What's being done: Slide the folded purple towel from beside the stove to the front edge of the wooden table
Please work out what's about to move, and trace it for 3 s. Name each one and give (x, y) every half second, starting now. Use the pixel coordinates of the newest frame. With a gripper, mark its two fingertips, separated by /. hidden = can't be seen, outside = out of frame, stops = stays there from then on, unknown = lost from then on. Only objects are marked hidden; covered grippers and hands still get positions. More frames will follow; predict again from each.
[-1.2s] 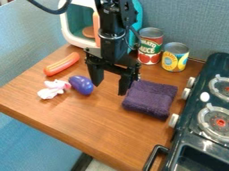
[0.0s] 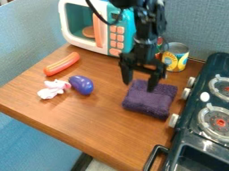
folded purple towel: (150, 99) (149, 99) (135, 105) (113, 118) (101, 125) stops
black robot gripper: (127, 85)/(150, 92) (131, 95)/(153, 103) (118, 109)/(141, 117) (94, 121)/(118, 132) (87, 114)/(112, 125) (100, 79)/(124, 88) (96, 64)/(118, 72)

